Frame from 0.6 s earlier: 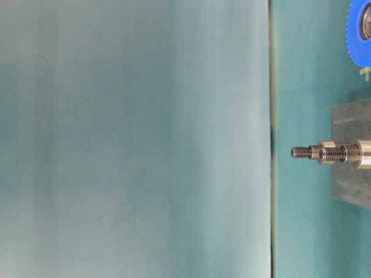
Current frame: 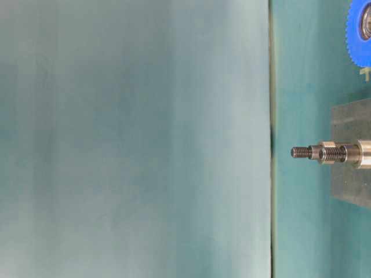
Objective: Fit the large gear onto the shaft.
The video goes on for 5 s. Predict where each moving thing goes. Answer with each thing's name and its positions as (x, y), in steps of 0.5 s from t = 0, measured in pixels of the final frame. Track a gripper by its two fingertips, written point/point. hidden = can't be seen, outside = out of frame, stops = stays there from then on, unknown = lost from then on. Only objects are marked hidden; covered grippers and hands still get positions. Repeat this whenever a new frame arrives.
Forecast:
large blue gear: (369, 25) (369, 25) (369, 25) (369, 25) (369, 25) (369, 25) (299, 69) (286, 98) (290, 122) (293, 146) (294, 150)
robot's right gripper: outside (273, 2)/(272, 2) (356, 24)/(327, 31) outside/(345, 27) outside/(354, 31) outside/(361, 26) (294, 67)/(285, 65) (274, 137)/(267, 128) (280, 158)/(272, 148) (284, 154)/(276, 144) (284, 155)/(276, 144)

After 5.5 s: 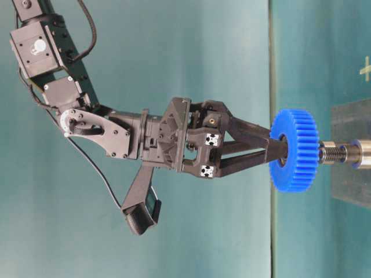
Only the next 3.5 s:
large blue gear: (294, 151) (302, 151) (309, 152) stops
robot's right gripper: (285, 155)/(276, 143) (276, 165)/(267, 151) (297, 185)/(287, 169) (299, 188)/(288, 172) (281, 187)/(270, 167) (303, 172)/(288, 154) (303, 181)/(286, 162) (242, 169)/(231, 154)

